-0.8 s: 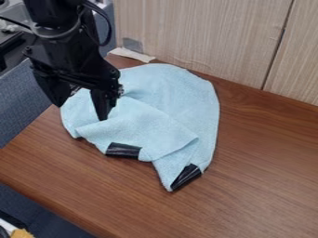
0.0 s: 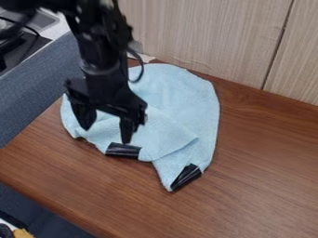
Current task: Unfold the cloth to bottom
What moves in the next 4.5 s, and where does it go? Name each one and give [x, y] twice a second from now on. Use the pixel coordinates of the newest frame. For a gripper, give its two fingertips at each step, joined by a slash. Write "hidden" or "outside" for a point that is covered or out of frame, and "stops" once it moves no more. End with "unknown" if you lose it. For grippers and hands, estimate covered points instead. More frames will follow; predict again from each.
light blue cloth: [148, 119] [148, 119] [148, 119] [148, 119] [147, 118] [146, 117] [143, 119] [133, 132] [126, 148] [126, 149]
black robot gripper: [86, 130]/[126, 143] [96, 151]/[132, 168] [108, 154]/[141, 171] [118, 154]/[140, 165] [119, 151]/[131, 157] [113, 147]/[120, 149] [85, 149]/[93, 152] [52, 175]/[58, 178] [42, 207]/[48, 210] [46, 211]/[53, 215]

